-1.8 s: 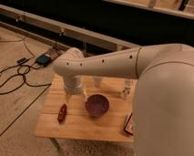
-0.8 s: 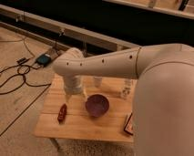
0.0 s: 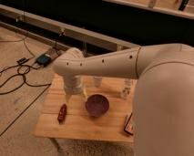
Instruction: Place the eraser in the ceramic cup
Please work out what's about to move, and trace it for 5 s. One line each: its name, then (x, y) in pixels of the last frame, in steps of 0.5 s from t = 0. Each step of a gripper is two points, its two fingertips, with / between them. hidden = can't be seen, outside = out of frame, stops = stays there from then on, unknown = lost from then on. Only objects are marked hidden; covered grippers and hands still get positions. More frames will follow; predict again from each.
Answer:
robot's right gripper: (68, 102)/(87, 100) (68, 102)/(87, 100) (68, 102)/(87, 100) (76, 100)/(94, 100) (93, 104)/(110, 107) (108, 111)/(126, 116) (118, 116)/(136, 123) (122, 118)/(140, 126) (124, 120)/(140, 127) (130, 124)/(134, 125) (133, 122)/(135, 123)

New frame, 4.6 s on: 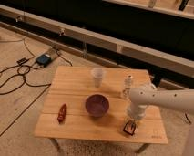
black eraser with orange label: (132, 123) (132, 120) (127, 111) (119, 99) (112, 90) (106, 82) (102, 78) (99, 74) (98, 73) (97, 73) (95, 73)
robot's right gripper: (131, 124)/(133, 125) (134, 120)/(135, 121) (129, 108)/(130, 109) (118, 97)/(119, 97) (111, 89)/(112, 90) (106, 81)/(107, 81) (102, 75)/(103, 76) (99, 74)/(100, 75) (99, 74)/(100, 74) (97, 73)/(98, 74) (96, 74)/(97, 74)

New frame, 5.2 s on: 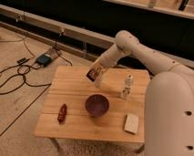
black eraser with orange label: (95, 72) (94, 70) (92, 68) (92, 66) (92, 65) (92, 64) (92, 61) (92, 61) (92, 63) (93, 65) (97, 65)
robot's right gripper: (96, 74)/(96, 75) (94, 74)/(95, 75) (93, 69)/(93, 71) (93, 69)/(94, 71) (93, 69)/(94, 71) (92, 66)/(92, 67) (92, 64)/(92, 66) (91, 66)/(91, 67) (91, 67)/(90, 68) (92, 68)/(92, 70) (97, 67)/(97, 68)

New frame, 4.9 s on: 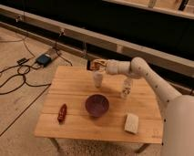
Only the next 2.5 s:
black eraser with orange label: (96, 66) (100, 63) (101, 64) (101, 65) (101, 65) (99, 64)
robot's right gripper: (95, 68)/(95, 69) (99, 65)/(99, 66) (98, 66)/(98, 68) (99, 68)/(99, 69) (97, 67)/(97, 68) (97, 66)/(97, 67)

